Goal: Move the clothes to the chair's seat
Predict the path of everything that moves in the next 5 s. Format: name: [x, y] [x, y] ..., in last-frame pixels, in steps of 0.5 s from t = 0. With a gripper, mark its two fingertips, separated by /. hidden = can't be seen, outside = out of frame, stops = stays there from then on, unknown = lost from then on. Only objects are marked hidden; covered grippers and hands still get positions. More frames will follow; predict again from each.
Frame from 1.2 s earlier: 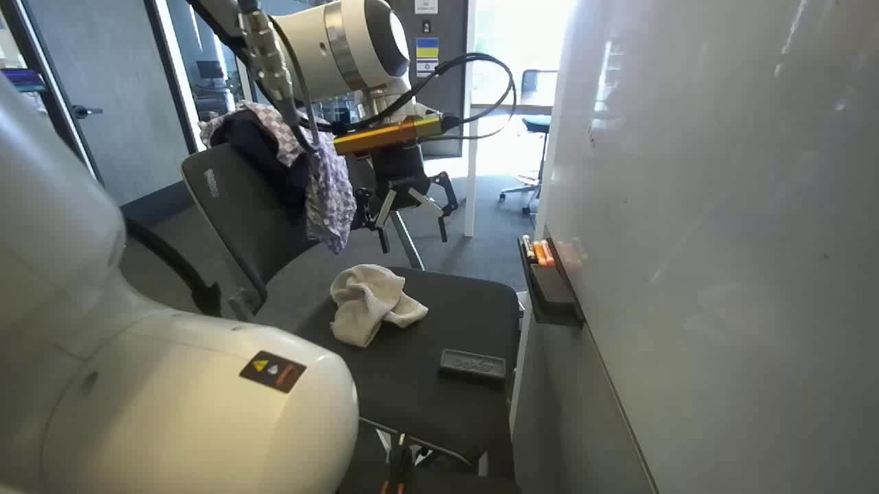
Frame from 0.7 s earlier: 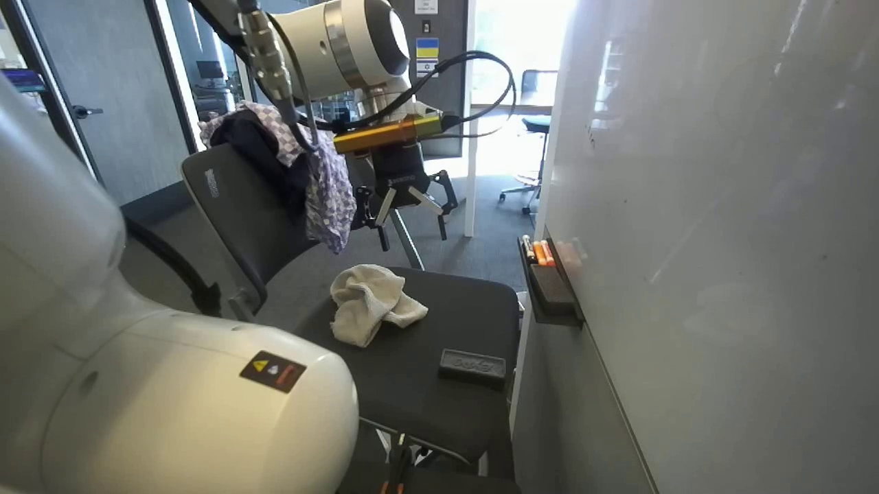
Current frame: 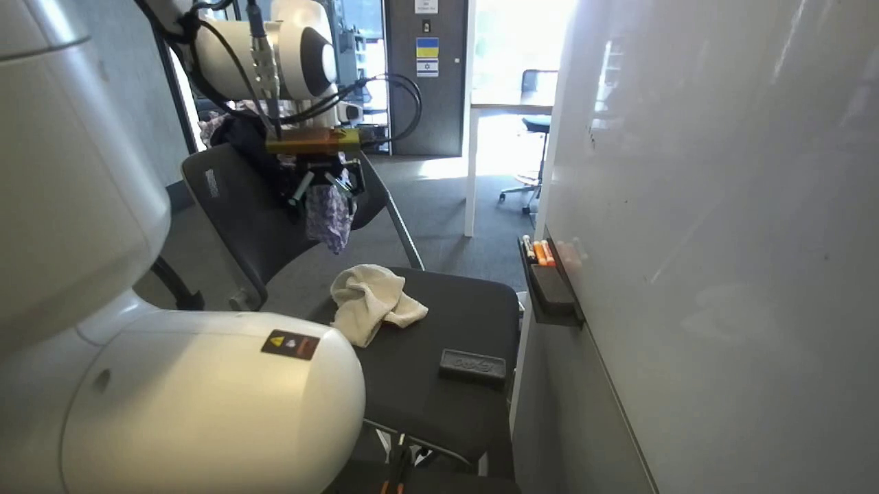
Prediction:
purple checkered cloth: [310, 167] [310, 167] [310, 167] [310, 167] [310, 167] [312, 171] [314, 175] [316, 178] [320, 175] [331, 158] [358, 145]
dark navy cloth: [264, 154] [264, 154] [264, 154] [264, 154] [264, 154] [266, 157] [269, 161] [271, 163] [273, 160] [280, 145] [298, 127]
gripper: [352, 214]/[307, 218] [309, 133]/[263, 140] [270, 113]/[222, 113] [250, 119]/[205, 117] [256, 106]/[218, 111] [276, 105]/[243, 117] [293, 178]/[262, 192] [295, 194]/[281, 202] [302, 184]/[300, 185] [328, 130]/[324, 132] [364, 64]/[361, 66]

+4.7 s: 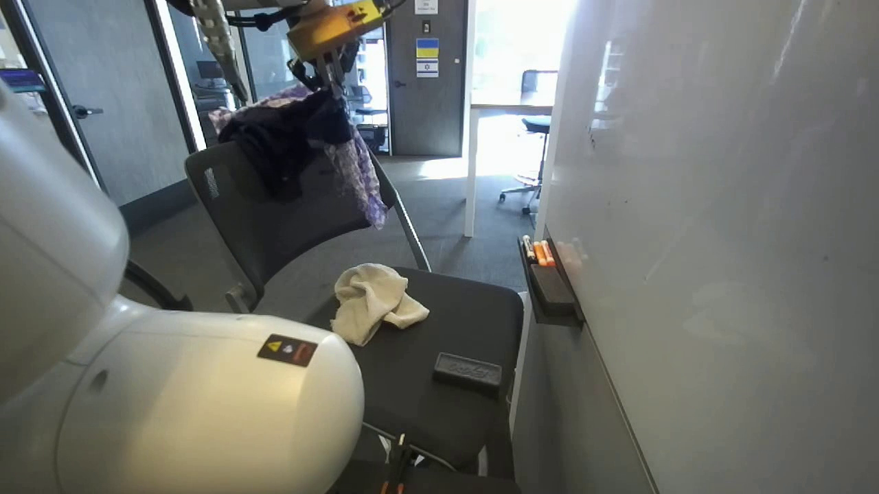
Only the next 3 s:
purple checkered cloth: [338, 147] [375, 161] [409, 243] [428, 293] [427, 329] stops
dark navy cloth: [284, 134] [311, 134] [341, 185] [381, 272] [382, 303] [380, 307] [378, 312]
gripper: [341, 92]/[338, 94] [389, 48]/[386, 51] [405, 39]/[401, 43] [395, 147]/[391, 149] [424, 259]/[420, 260] [407, 296]/[400, 297] [420, 259]/[389, 262]

